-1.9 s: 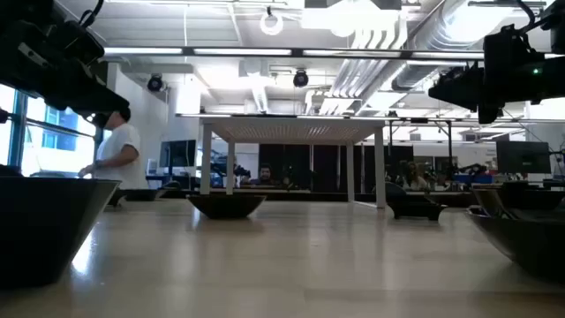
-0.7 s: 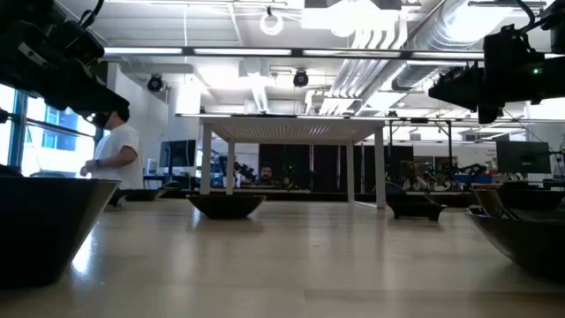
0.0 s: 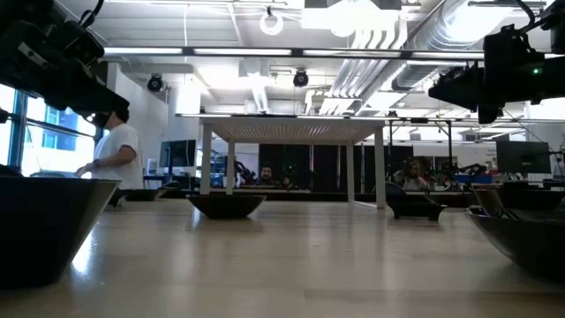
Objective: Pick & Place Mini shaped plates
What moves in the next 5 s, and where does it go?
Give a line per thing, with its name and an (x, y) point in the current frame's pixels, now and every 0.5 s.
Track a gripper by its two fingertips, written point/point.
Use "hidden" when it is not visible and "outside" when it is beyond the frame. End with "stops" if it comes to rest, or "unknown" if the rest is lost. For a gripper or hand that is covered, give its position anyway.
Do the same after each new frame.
small black rectangular plate: (417, 210) (417, 210) (417, 210) (417, 210) (417, 210) (417, 210) (417, 210) (403, 192) (386, 170) (350, 85) (328, 105)
robot's left gripper: (126, 107)/(125, 107) (136, 62)/(136, 62) (149, 59)/(149, 59) (160, 90)/(160, 90) (161, 92)/(161, 92) stops
robot's right gripper: (429, 95)/(429, 95) (429, 95)/(429, 95) (429, 89)/(429, 90) (436, 40)/(436, 41) (438, 97)/(438, 99) (433, 169)/(434, 179) (411, 197)/(409, 202) (412, 204)/(412, 204) (394, 175)/(394, 175) (342, 59)/(343, 60) (334, 109)/(334, 109)

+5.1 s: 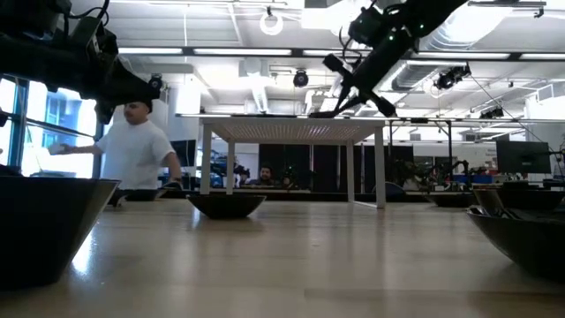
shallow black curved dish: (226, 207) (226, 207) (226, 207) (226, 207) (226, 207) (226, 207) (226, 207) (230, 207) (234, 207) (230, 207) (246, 139)
robot's left gripper: (160, 96)/(160, 96) (160, 96)/(160, 96) (160, 95)/(160, 95) (159, 94)/(159, 94) (160, 102)/(160, 102) (148, 124)/(148, 124) (172, 166)/(182, 156) (203, 196)/(217, 187) (206, 207)/(220, 199) (210, 204)/(211, 204) (235, 151)/(235, 151)
robot's right gripper: (333, 115)/(333, 115) (341, 124)/(341, 124) (338, 122)/(342, 125) (358, 69)/(358, 70) (355, 60)/(355, 60) (367, 57)/(367, 57) (368, 51)/(368, 51) (372, 44)/(372, 44) (376, 42)/(376, 42) stops

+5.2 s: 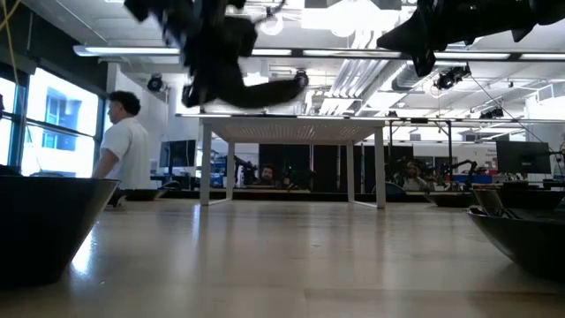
shallow black curved dish: (260, 94) (260, 23) (245, 79) (260, 100) (272, 111) hidden hidden hidden hidden hidden hidden
robot's left gripper: (249, 99)/(249, 99) (250, 34)/(250, 34) (240, 80)/(240, 80) (255, 104)/(255, 104) (266, 119)/(266, 119) (269, 118)/(269, 118) (270, 115)/(271, 114) (266, 117)/(271, 114) (249, 122)/(259, 116) (253, 128)/(260, 124) (259, 132)/(266, 127)
robot's right gripper: (376, 43)/(376, 44) (376, 45)/(376, 46) (376, 51)/(376, 52) (376, 56)/(377, 56) stops

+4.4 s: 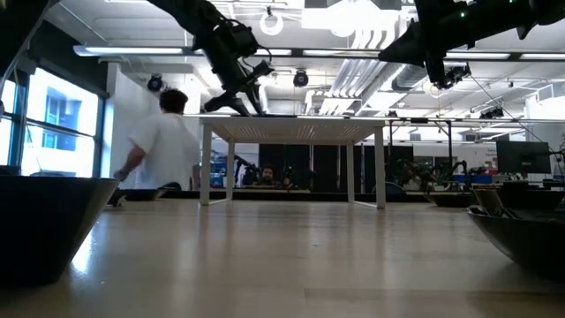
robot's left gripper: (254, 123)/(261, 118) (259, 132)/(267, 127) (265, 128)/(266, 128) (258, 114)/(258, 114) (261, 119)/(261, 119) (260, 124)/(261, 123) (261, 120)/(263, 118) (266, 71)/(266, 71) (258, 69)/(258, 69) (217, 78)/(217, 78) (216, 78)/(216, 78)
robot's right gripper: (377, 58)/(378, 59) (377, 58)/(378, 59) (377, 58)/(378, 59) (377, 58)/(378, 58) (377, 58)/(377, 58) (377, 58)/(377, 58) (377, 58)/(377, 58) (383, 64)/(383, 64) (437, 104)/(437, 105) (513, 156)/(508, 159) (520, 190)/(516, 188)

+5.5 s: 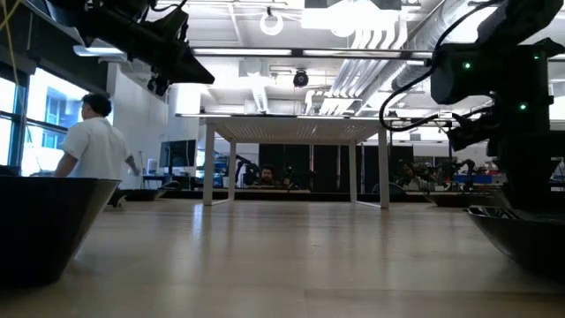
glossy black square bowl: (533, 206) (475, 140) (366, 99) (289, 157) (266, 179) (243, 201) (234, 209) stops
robot's left gripper: (215, 80)/(215, 80) (215, 79)/(215, 79) (215, 79)/(215, 79) (215, 79)/(215, 79) (211, 84)/(211, 84) (198, 93)/(198, 93) (163, 126)/(163, 126) (165, 154)/(165, 154) (177, 182)/(176, 182) (176, 186)/(176, 186) (175, 187)/(175, 187)
robot's right gripper: (526, 214)/(525, 213) (470, 154)/(470, 154) (337, 20)/(338, 21) (304, 70)/(305, 71) (311, 49)/(311, 49) (319, 59)/(320, 63) (299, 93)/(309, 109) (286, 195)/(287, 196) (269, 162)/(279, 172) (223, 123)/(271, 156) (214, 156)/(263, 178)

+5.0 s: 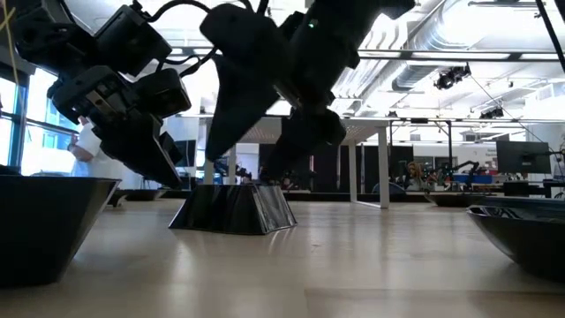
glossy black square bowl: (234, 209) (233, 209) (228, 203) (216, 160) (212, 71) (224, 4) hidden hidden hidden hidden hidden
robot's left gripper: (175, 187)/(175, 187) (173, 188)/(173, 188) (172, 189)/(172, 189) (162, 148)/(161, 148) (153, 39)/(153, 39) outside outside outside outside outside outside
robot's right gripper: (214, 156)/(263, 178) (218, 201)/(267, 213) (220, 203)/(264, 215) (199, 151)/(246, 182) (196, 51)/(235, 90) outside/(232, 16) outside outside outside outside outside

